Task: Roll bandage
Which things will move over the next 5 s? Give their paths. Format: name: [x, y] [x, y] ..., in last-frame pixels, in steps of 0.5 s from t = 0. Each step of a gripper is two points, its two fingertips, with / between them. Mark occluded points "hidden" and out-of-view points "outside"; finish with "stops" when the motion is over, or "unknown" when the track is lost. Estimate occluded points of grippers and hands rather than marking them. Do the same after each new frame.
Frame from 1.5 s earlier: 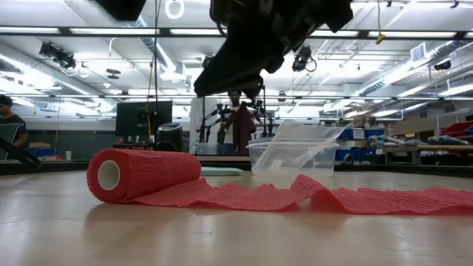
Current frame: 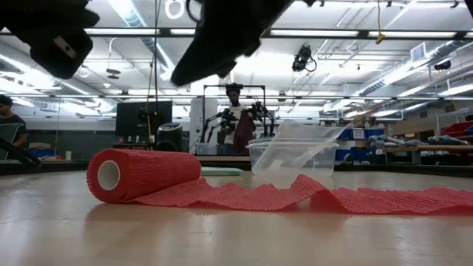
red bandage roll: [229, 189] [229, 189] [229, 189] [234, 189] [241, 189] [247, 189] [247, 189] [247, 189] [255, 189] [263, 189] [272, 189]
robot's left gripper: [95, 21]/[84, 6] [93, 36]/[83, 23] [95, 37]/[86, 23] [95, 39]/[85, 26] [95, 40]/[85, 28] [95, 103]/[81, 97] [133, 151]/[124, 151] [168, 140]/[163, 139] [168, 151]/[161, 151] [200, 158]/[195, 157] [245, 167]/[242, 168]
robot's right gripper: [177, 82]/[176, 86] [165, 128]/[164, 130] [161, 128]/[160, 128] [196, 163]/[194, 163] [245, 171]/[242, 172] [270, 152]/[266, 154] [290, 181]/[286, 182] [287, 183]/[284, 182] [289, 155]/[286, 155] [288, 110]/[286, 111] [280, 6]/[277, 13]

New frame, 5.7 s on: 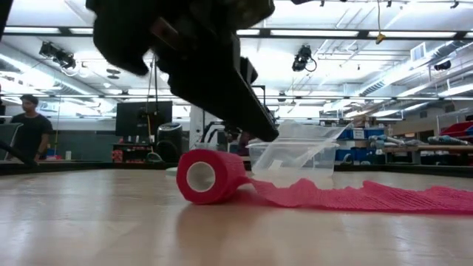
red bandage roll: [287, 189] [279, 188] [288, 189] [286, 189] [300, 189] [308, 189] [316, 189] [317, 189] [323, 189] stops
robot's left gripper: [273, 138]/[271, 138] [206, 153]/[198, 156] [198, 128]/[190, 129] [214, 147]/[208, 149] [246, 150]/[241, 151] [279, 165]/[275, 167] [314, 149]/[312, 150] [258, 149]/[252, 150] [275, 151]/[270, 152] [340, 158]/[339, 159] [311, 109]/[307, 107]
robot's right gripper: outside/[294, 1] [332, 42]/[328, 46] [345, 82]/[342, 85] [339, 70]/[336, 75] [333, 66]/[330, 70] [330, 59]/[327, 64] [328, 56]/[326, 61] [341, 57]/[338, 62] [340, 58]/[338, 62] [340, 54]/[338, 58] [350, 36]/[347, 41]

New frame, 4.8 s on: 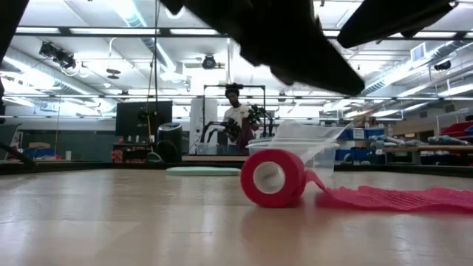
red bandage roll: [326, 189] [328, 189] [331, 189] [329, 189] [330, 189] [343, 189] [368, 187] [371, 184] [371, 183] [381, 183] [394, 183]
robot's left gripper: [358, 91]/[358, 88] [267, 141]/[262, 142] [303, 144]/[300, 145] [340, 126]/[340, 126] [277, 141]/[272, 141] [297, 152]/[294, 152] [369, 167]/[371, 169] [408, 103]/[414, 101] [322, 133]/[321, 134] [349, 148]/[350, 150] [419, 175]/[426, 179]
robot's right gripper: [345, 36]/[343, 41] [355, 43]/[353, 46] [409, 47]/[406, 51] outside outside outside outside outside outside outside outside

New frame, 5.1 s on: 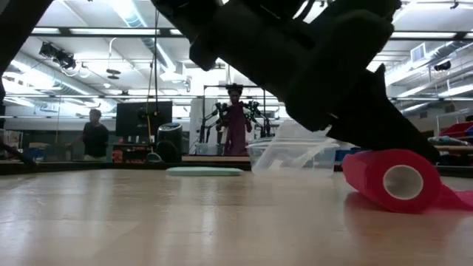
red bandage roll: [397, 183] [389, 180] [389, 180] [389, 180] [389, 180] [386, 179] [367, 179] [346, 179] [347, 179] [352, 179] [356, 179]
robot's left gripper: [424, 171]/[432, 175] outside [372, 99]/[373, 99] [370, 119]/[371, 119] [442, 61]/outside [325, 112]/[341, 108] [260, 139]/[268, 141] [207, 116]/[209, 115] [233, 132]/[238, 131] [314, 129]/[321, 128] [340, 124]/[348, 122]
robot's right gripper: outside outside outside outside outside/[470, 150] [407, 152]/[405, 153] [359, 186]/[359, 186] [314, 172]/[314, 172] [362, 181]/[362, 181] [402, 205]/[402, 205] [412, 208]/[411, 208]

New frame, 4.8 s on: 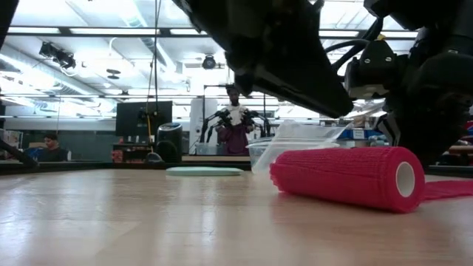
red bandage roll: [355, 179] [357, 179] [358, 180] [358, 180] [390, 176] [422, 171] [447, 167] [444, 168] [441, 169] [438, 171] [433, 168]
robot's left gripper: [341, 115]/[349, 112] [337, 150]/[345, 148] [335, 160]/[343, 158] [335, 162]/[343, 160] [335, 164]/[343, 162] [336, 164]/[343, 163] [331, 172]/[338, 171] [334, 168]/[341, 168] [335, 166]/[343, 165] [335, 165]/[343, 164] [331, 169]/[338, 168]
robot's right gripper: [411, 208]/[411, 208] [411, 208]/[410, 208] [424, 211]/[424, 210] [445, 212]/[445, 212] [444, 206]/[443, 205] [453, 192]/[452, 192] outside [441, 136]/[441, 135] [438, 138]/[438, 138] [422, 157]/[422, 157] [433, 127]/[433, 127]

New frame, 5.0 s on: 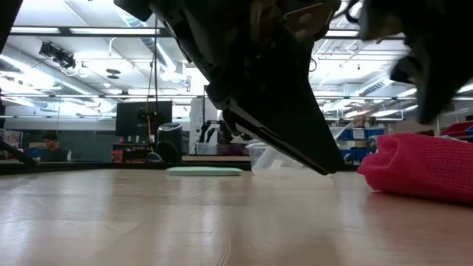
red bandage roll: [433, 168] [433, 168] [429, 174] [356, 171] [342, 173] [341, 172] [341, 172] [341, 172] [347, 172] stops
robot's left gripper: [331, 169]/[338, 168] [354, 142]/[365, 137] [356, 132]/[365, 128] outside outside [310, 94]/[323, 79] [312, 128]/[322, 119] [310, 136]/[320, 128] [308, 142]/[317, 135] [307, 148]/[316, 141] [306, 151]/[315, 144]
robot's right gripper: [433, 127]/[433, 127] outside [466, 196]/[465, 196] [353, 185]/[353, 186] [359, 139]/[359, 139] [408, 155]/[402, 154] [433, 220]/[426, 215] outside outside outside/[467, 181] outside

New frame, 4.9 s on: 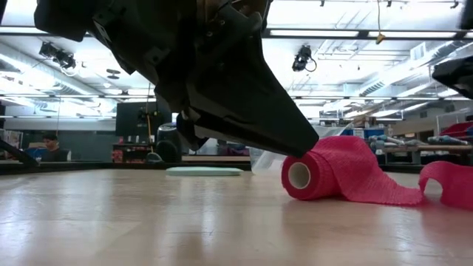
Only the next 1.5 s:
red bandage roll: [347, 171] [362, 172] [377, 173] [386, 174]
robot's left gripper: [306, 151]/[315, 144] [304, 155]/[312, 148] [293, 168]/[301, 163] [308, 147]/[316, 143]
robot's right gripper: outside outside/[443, 180] outside outside

